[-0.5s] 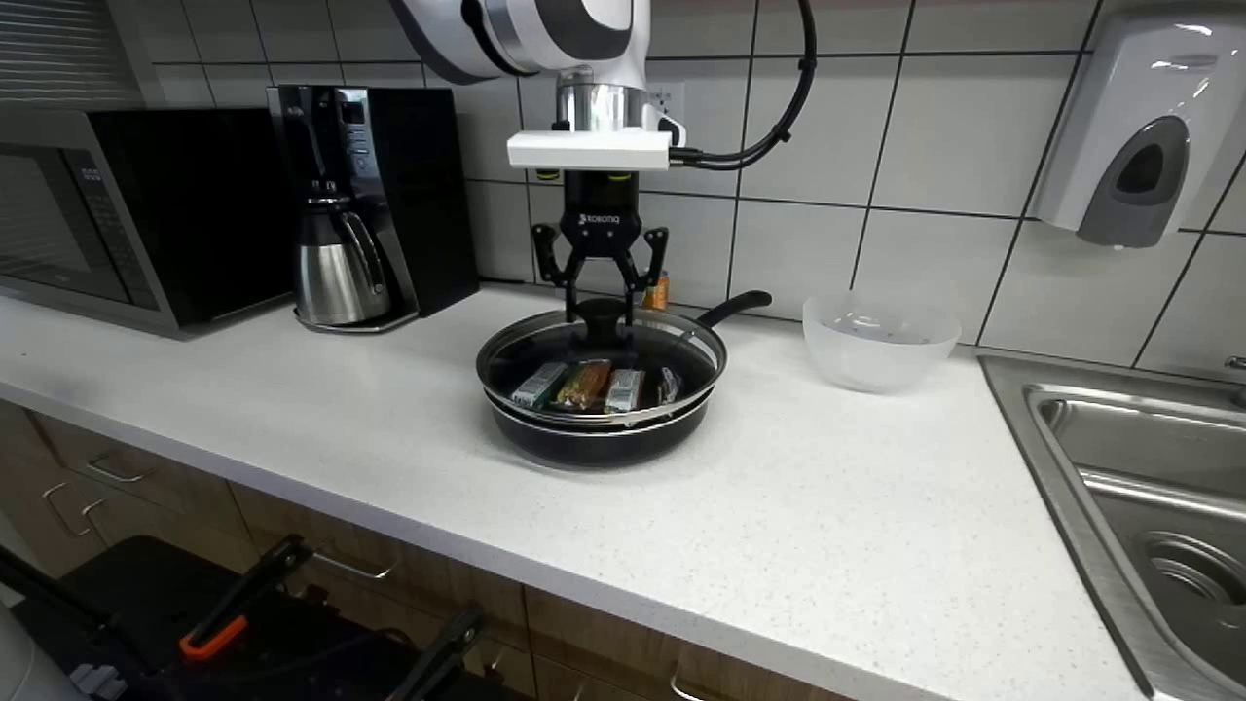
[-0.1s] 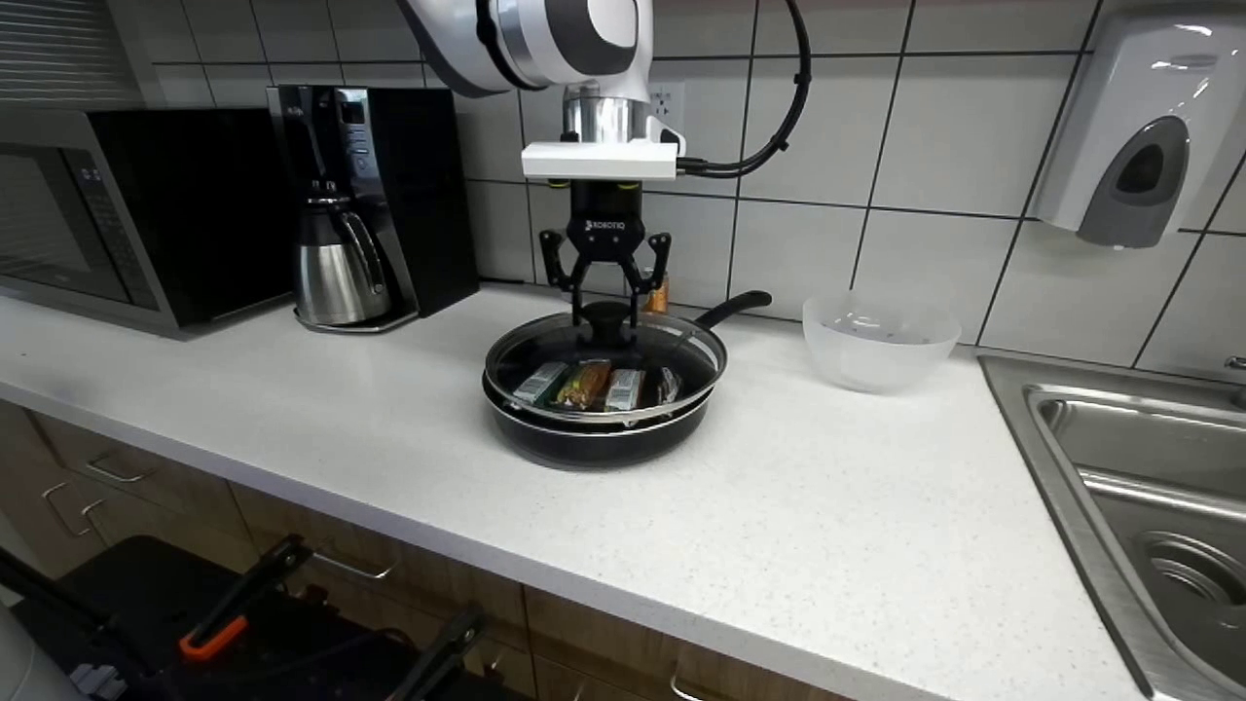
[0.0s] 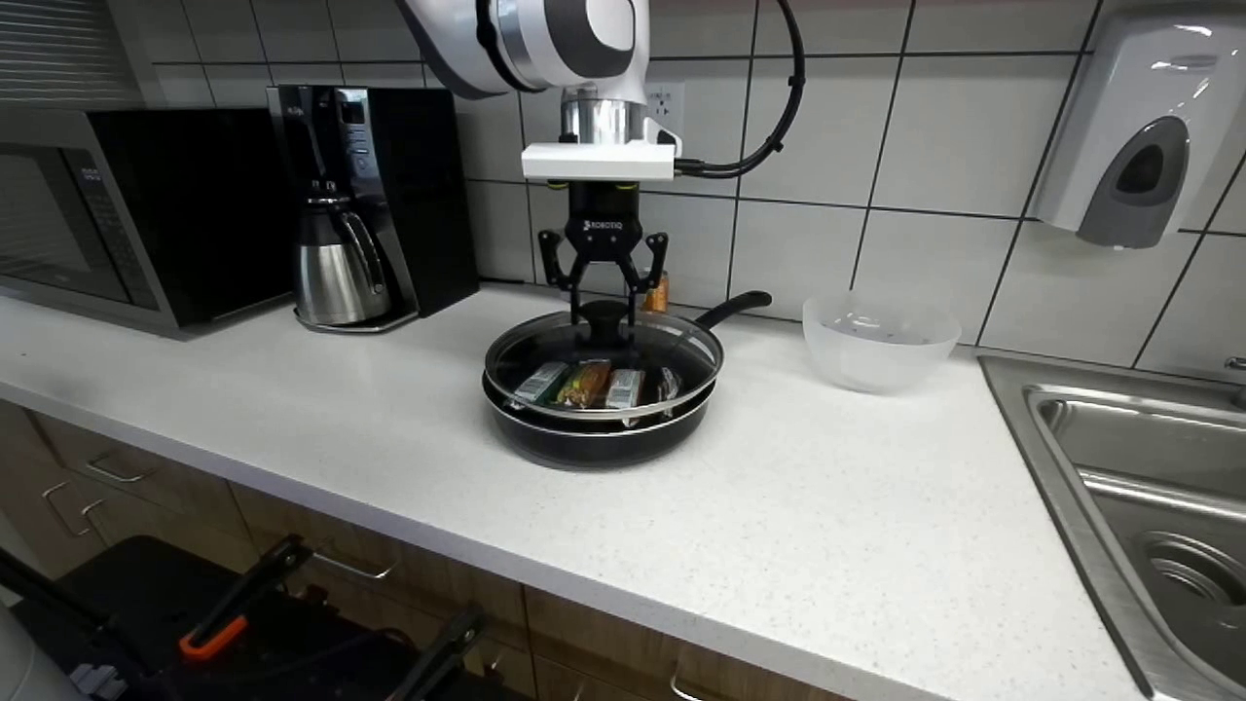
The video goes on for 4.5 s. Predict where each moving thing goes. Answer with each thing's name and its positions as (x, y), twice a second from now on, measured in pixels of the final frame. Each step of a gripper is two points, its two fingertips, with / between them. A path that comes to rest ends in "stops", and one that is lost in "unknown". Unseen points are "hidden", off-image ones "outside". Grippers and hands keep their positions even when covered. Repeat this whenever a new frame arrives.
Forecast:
gripper: (630, 326)/(580, 325) (620, 331)/(571, 330) (625, 338)/(575, 336) (625, 341)/(576, 339) (640, 327)/(568, 324) (645, 300)/(571, 299) (627, 272)/(553, 273) (585, 268)/(509, 269) (544, 262)/(468, 263) (536, 261)/(460, 261)

